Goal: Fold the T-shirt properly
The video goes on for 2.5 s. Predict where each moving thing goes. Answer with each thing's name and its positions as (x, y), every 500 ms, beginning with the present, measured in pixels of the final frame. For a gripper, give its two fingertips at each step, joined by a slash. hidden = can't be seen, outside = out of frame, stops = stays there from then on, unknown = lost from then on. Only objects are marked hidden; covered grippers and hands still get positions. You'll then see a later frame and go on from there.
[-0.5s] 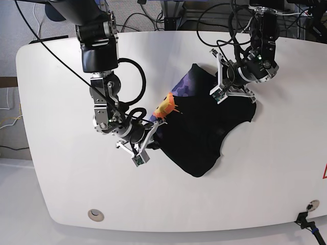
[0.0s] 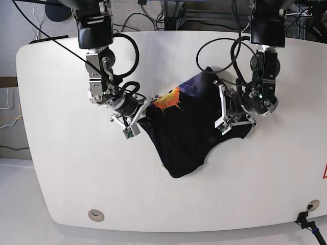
robot's left gripper: (217, 113)/(217, 113) (215, 120)/(215, 120) (235, 122)/(235, 122) (250, 85)/(250, 85) (244, 29)/(244, 29) outside
robot's right gripper: (153, 123)/(152, 123) (156, 103)/(156, 104) (129, 109)/(128, 109) (107, 82)/(106, 82) (112, 19)/(111, 19) outside

